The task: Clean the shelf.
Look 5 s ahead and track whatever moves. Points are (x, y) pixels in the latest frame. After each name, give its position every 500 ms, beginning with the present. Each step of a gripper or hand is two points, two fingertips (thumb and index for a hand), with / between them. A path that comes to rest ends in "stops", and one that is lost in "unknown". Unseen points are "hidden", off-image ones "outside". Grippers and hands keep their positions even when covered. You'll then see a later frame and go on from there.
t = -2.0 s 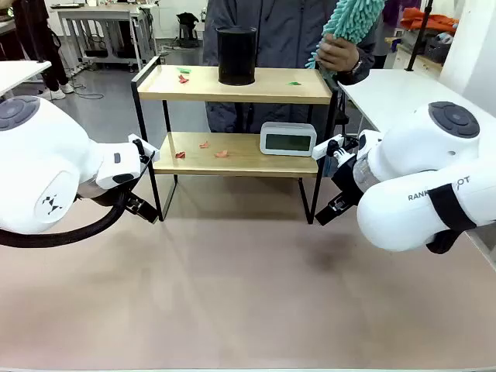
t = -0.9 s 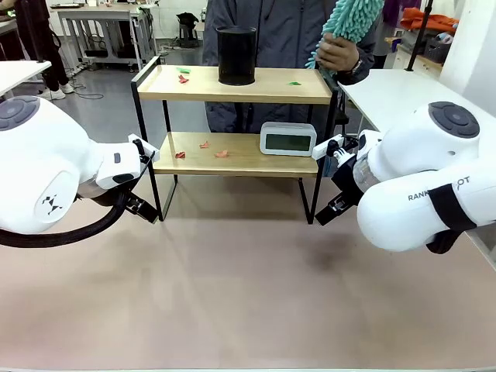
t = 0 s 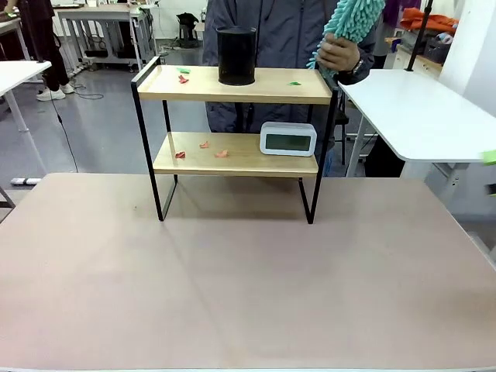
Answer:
teal microfiber duster: (356, 12) (357, 12) (373, 54) (380, 91) (378, 108) stops
human hand with wristwatch: (336, 33)/(325, 37) (336, 33)/(326, 36) (357, 49)/(343, 68) (371, 69)/(356, 95) (375, 84)/(362, 109) stops
robot's right gripper: (485, 192)/(480, 162) outside outside outside outside outside outside (457, 148)/(463, 108) (408, 144)/(408, 107) (399, 138)/(396, 98) (392, 137)/(389, 106)

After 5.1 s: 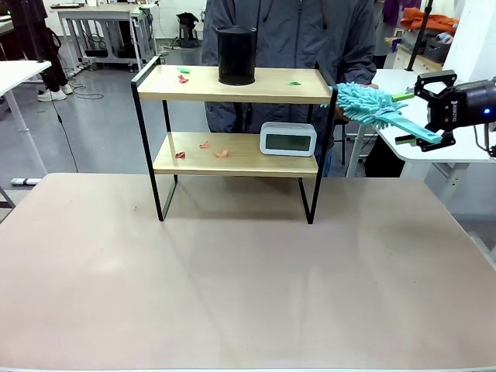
teal microfiber duster: (378, 110) (378, 109) (379, 110) (395, 109) (448, 116) (472, 151) (465, 200) stops
white digital clock: (288, 139) (288, 139) (288, 139) (288, 139) (288, 139) (288, 139) (288, 139) (288, 139) (294, 138) (327, 128) (309, 79)
human hand with wristwatch: (377, 86)/(362, 111) (377, 85)/(362, 111) (377, 86)/(361, 111) (336, 114)/(340, 137) (317, 134)/(325, 165) (316, 136)/(320, 173) (315, 136)/(319, 172) (321, 144)/(331, 166) (299, 114)/(310, 126) (324, 114)/(339, 129) (311, 80)/(309, 92)
robot's right gripper: (388, 131)/(387, 113) (389, 125)/(389, 119) (390, 125)/(389, 120) (394, 128)/(393, 123) outside outside outside outside stops

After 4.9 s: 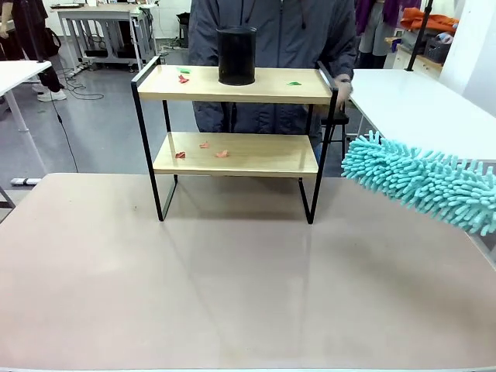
teal microfiber duster: (467, 198) (467, 198) (452, 199) (378, 192) (357, 177) (330, 159) (294, 146) (274, 158) (252, 161) (227, 159) (200, 157)
white digital clock: (319, 85) (266, 53) (241, 43) (245, 40) (260, 33) (269, 29) (262, 28) (255, 29) hidden hidden hidden
red paper scrap: (181, 155) (181, 155) (181, 155) (181, 155) (181, 155) (181, 155) (181, 155) (181, 155) (181, 155) (181, 155) (177, 168)
orange paper scrap: (204, 145) (204, 145) (204, 145) (204, 145) (204, 145) (204, 145) (204, 145) (204, 145) (198, 146) (189, 147) (183, 163)
orange paper scrap: (222, 154) (222, 154) (222, 154) (222, 154) (222, 154) (222, 154) (222, 154) (222, 154) (212, 154) (197, 154) (181, 166)
human hand with wristwatch: (321, 85)/(319, 101) (271, 58)/(268, 59) (250, 49)/(246, 45) (252, 46)/(249, 42) (266, 34)/(257, 29) (274, 29)/(262, 23) (268, 27)/(256, 21) (263, 29)/(250, 21) outside outside outside
robot's right gripper: outside outside outside (436, 222)/(433, 223) (375, 194)/(370, 194) (366, 189)/(361, 188) (308, 174)/(303, 173) (282, 192)/(277, 191) (279, 196)/(273, 195) (248, 189)/(243, 189) (209, 188)/(204, 189)

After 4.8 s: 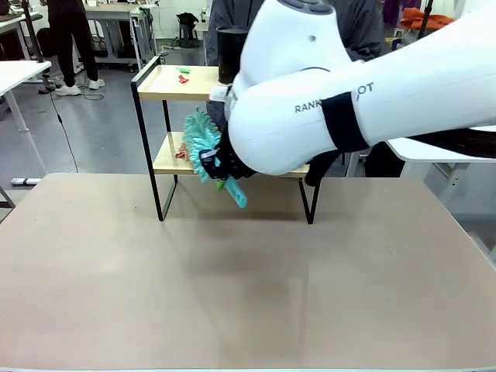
teal microfiber duster: (212, 157) (183, 156) (174, 154) (205, 154) (291, 178) (359, 191) (427, 203) (469, 210) stops
white digital clock: hidden hidden hidden hidden (278, 19) (279, 25) (279, 31) (279, 61) (280, 125) (280, 137) (281, 137)
black pen holder: (236, 56) hidden hidden (236, 56) (236, 56) (236, 56) (236, 56) (236, 56) (236, 56) (236, 55) (245, 24)
red paper scrap: (181, 155) (172, 186) (167, 206) stops
orange paper scrap: (183, 147) (184, 187) (184, 212) stops
orange paper scrap: (188, 154) (172, 184) (163, 202) stops
human hand with wristwatch: outside outside outside outside (285, 19)/(272, 10) (286, 24)/(273, 16) (286, 29)/(273, 22) (282, 55)/(278, 53) (272, 110)/(288, 123) (254, 57)/(270, 68) (255, 11)/(257, 10)
robot's right gripper: (227, 187)/(221, 187) (187, 189)/(181, 190) (189, 181)/(183, 180) (212, 178)/(206, 177) (325, 208)/(323, 207) outside outside outside stops

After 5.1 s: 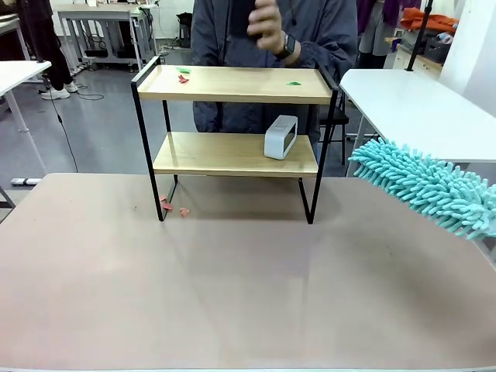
teal microfiber duster: (471, 208) (471, 208) (488, 103) (393, 96) (412, 84) (355, 37) (332, 50) (320, 77) (303, 74) (252, 73) (202, 72)
black pen holder: (247, 13) (267, 2) (263, 2) (261, 2) (283, 2) (291, 1) (293, 1) (293, 1) (291, 1) hidden hidden
dark green paper scrap: (295, 84) (295, 84) (295, 84) (295, 84) (295, 84) (295, 84) (295, 84) (291, 83) (272, 83) (223, 83) (176, 83)
red paper scrap: (183, 79) (183, 79) (183, 79) (183, 79) (183, 79) (183, 79) (183, 79) (183, 79) (183, 79) (182, 79) (172, 80)
human hand with wristwatch: (257, 6)/(256, 2) (271, 4)/(269, 1) (268, 7)/(263, 5) (266, 5)/(262, 2) (287, 3)/(283, 1) outside (297, 2)/(291, 6) stops
robot's right gripper: outside outside outside (415, 131)/(413, 126) (428, 120)/(427, 115) (363, 72)/(359, 67) (337, 85)/(331, 82) (327, 108)/(321, 105) (309, 105)/(303, 102) (263, 103)/(257, 101) (208, 104)/(202, 102)

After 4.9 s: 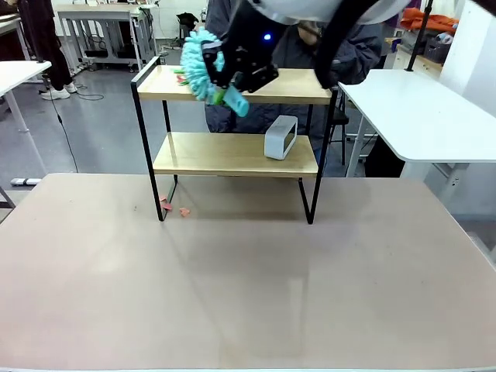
teal microfiber duster: (211, 72) (166, 72) (187, 59) (229, 51) (335, 92) (440, 134) (455, 171) (452, 177) (445, 151) (370, 84) (287, 86)
dark green paper scrap: (184, 83) (143, 85) stops
light green paper scrap: (179, 71) hidden (164, 209) stops
red paper scrap: (181, 78) (139, 86) (154, 219) stops
robot's right gripper: (221, 103)/(215, 101) (177, 102)/(171, 101) (196, 81)/(190, 78) (241, 73)/(236, 69) (440, 75)/(443, 66) outside outside outside outside (417, 123)/(419, 116) (307, 115)/(303, 110)

